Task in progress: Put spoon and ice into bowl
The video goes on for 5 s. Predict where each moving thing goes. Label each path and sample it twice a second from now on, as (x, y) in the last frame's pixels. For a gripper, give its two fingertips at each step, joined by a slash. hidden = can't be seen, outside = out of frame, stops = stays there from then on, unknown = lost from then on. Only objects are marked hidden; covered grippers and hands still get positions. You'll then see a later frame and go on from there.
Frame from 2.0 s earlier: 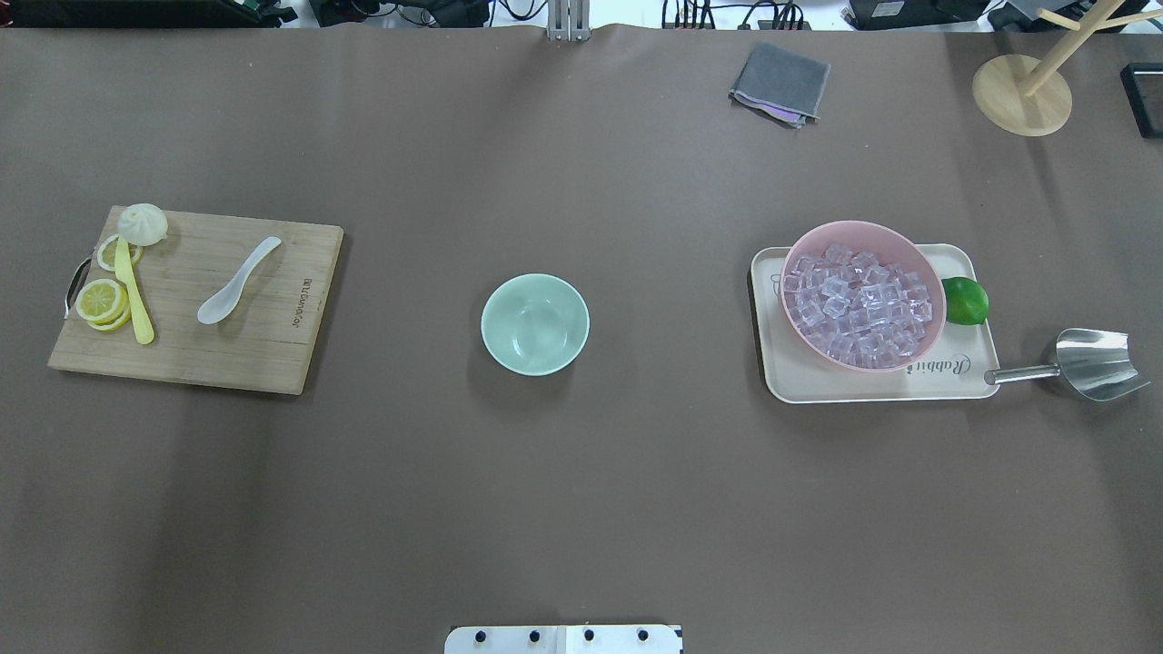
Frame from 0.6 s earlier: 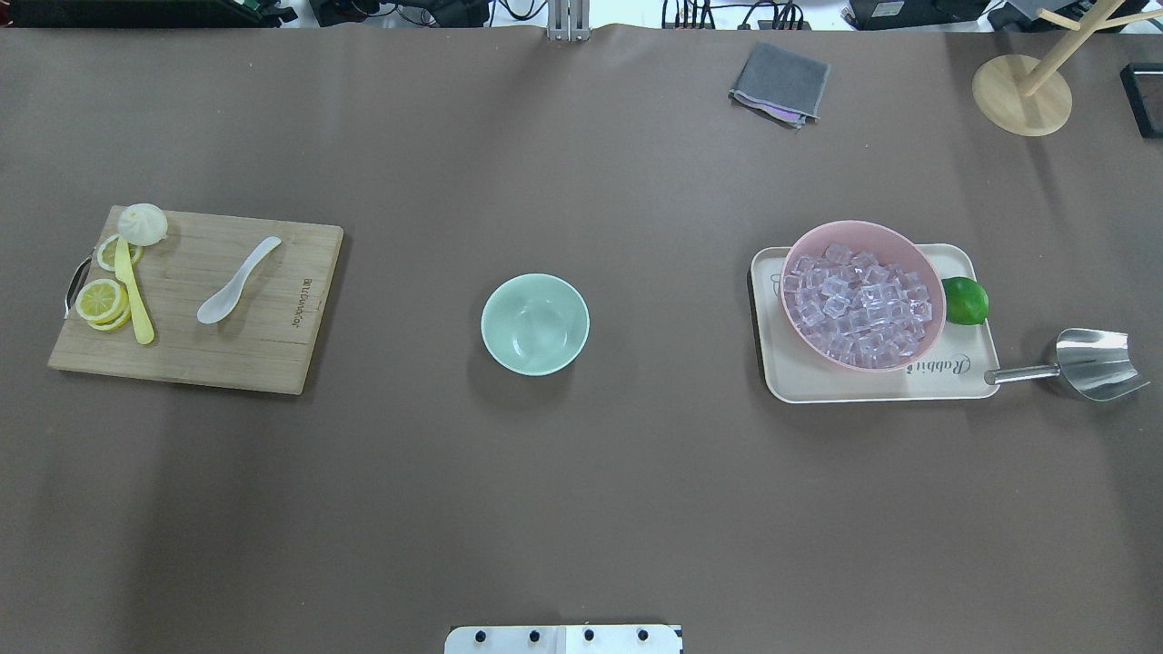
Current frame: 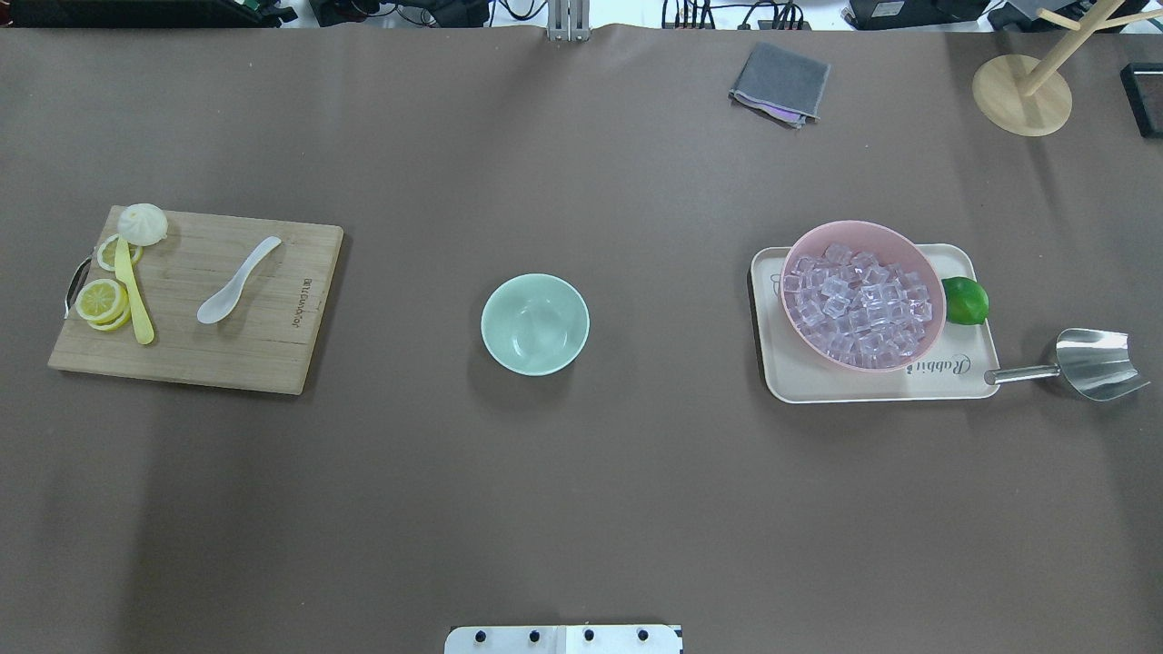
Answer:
white ceramic spoon: (236, 283) (236, 283) (236, 283) (236, 283) (236, 283) (239, 284) (245, 285) (314, 267) (478, 307) (520, 304) (538, 303)
robot's left gripper: outside outside (45, 240)/(99, 262) (147, 238)/(198, 263) (229, 258)/(270, 282) (241, 269)/(272, 289) (257, 275)/(260, 277) (320, 249)/(324, 250) (482, 292)/(486, 293) (518, 293)/(537, 298) (485, 276)/(542, 289)
robot's right gripper: outside outside outside outside outside outside outside outside (1144, 264)/outside (1108, 266)/outside (1010, 259)/(1070, 247)

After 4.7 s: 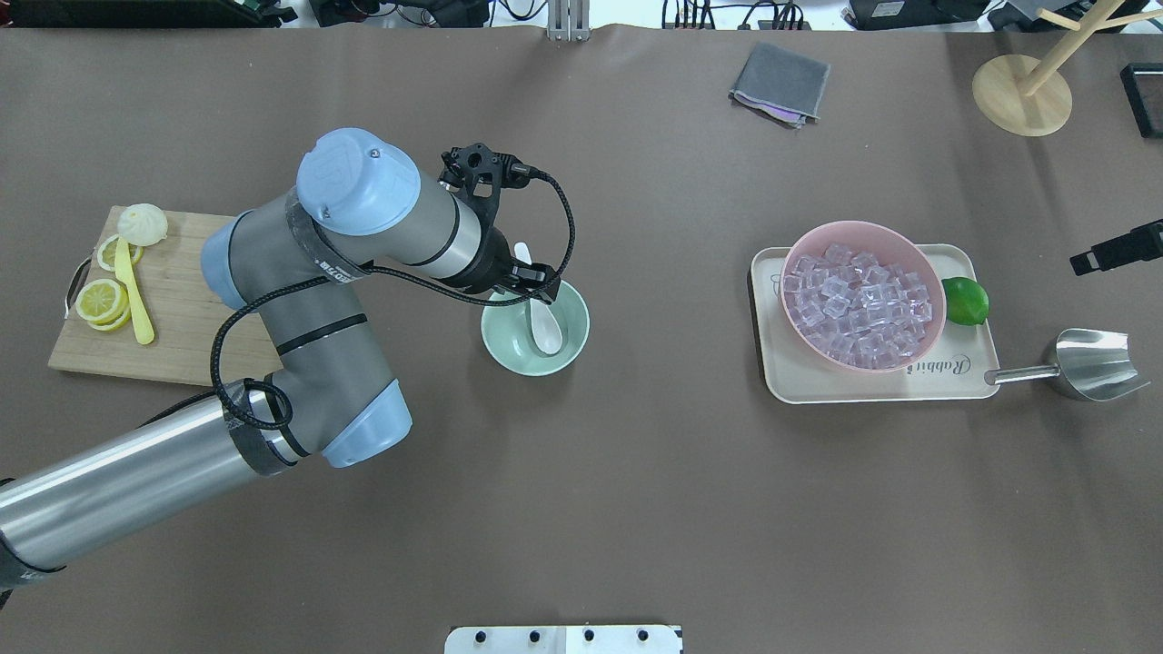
clear ice cube: (836, 305) (836, 305) (836, 305) (836, 305) (836, 305) (836, 305) (836, 305) (836, 305) (842, 295) (837, 277) (734, 271)
robot's left gripper: (509, 286)/(545, 294) (467, 270)/(528, 281) (396, 278)/(458, 282) (388, 281)/(450, 283) (382, 278)/(444, 280) (381, 276)/(443, 278) (380, 276)/(443, 278) (380, 277)/(442, 279) (380, 277)/(442, 279) (375, 277)/(437, 280) (304, 267)/(363, 276)
robot's right gripper: (1075, 266)/(1132, 247) (954, 257)/(1014, 249) (861, 276)/(917, 270) (836, 300)/(882, 289) (826, 313)/(870, 301) (825, 316)/(862, 300) (823, 311)/(858, 294) (834, 302)/(850, 295) (838, 299)/(853, 293) (837, 277)/(852, 272) (726, 261)/(743, 259)

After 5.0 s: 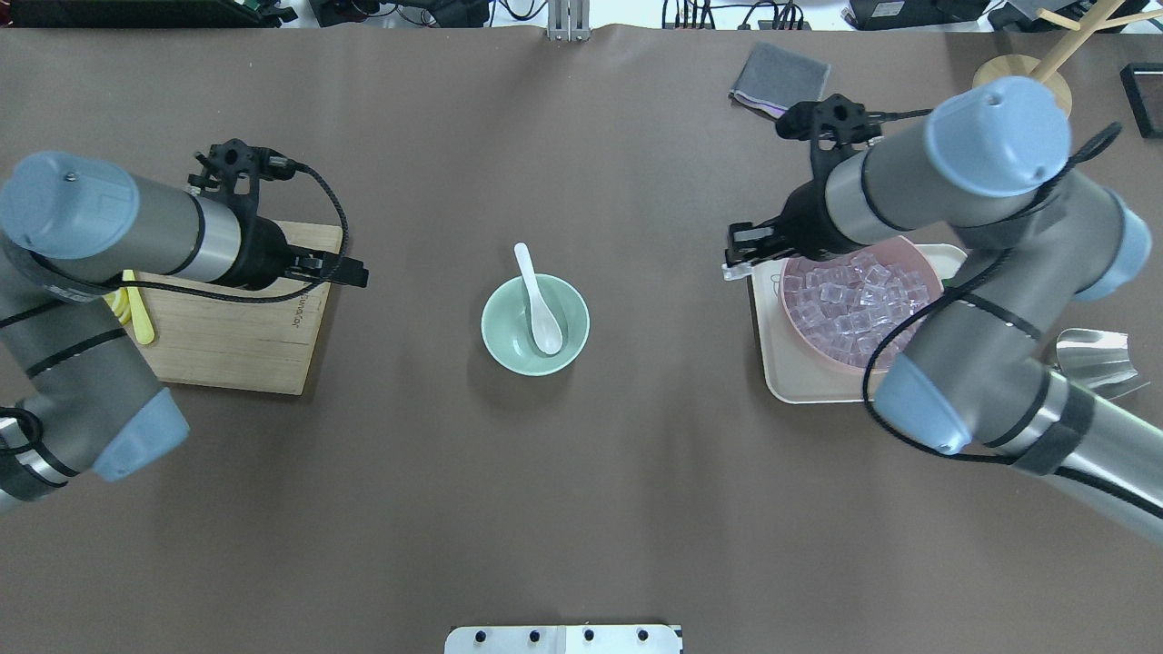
clear ice cube: (734, 271) (588, 298) hidden hidden (549, 336) stops
robot's left gripper: (304, 267)/(363, 276) (212, 245)/(269, 258) (200, 246)/(257, 259) (195, 245)/(253, 257) (76, 206)/(137, 218) outside outside outside outside outside outside
robot's right gripper: (726, 261)/(743, 259) (575, 288)/(594, 289) (525, 295)/(545, 297) (555, 299)/(625, 303) (788, 247)/(862, 239) (1065, 214)/(1139, 196) outside outside outside outside outside

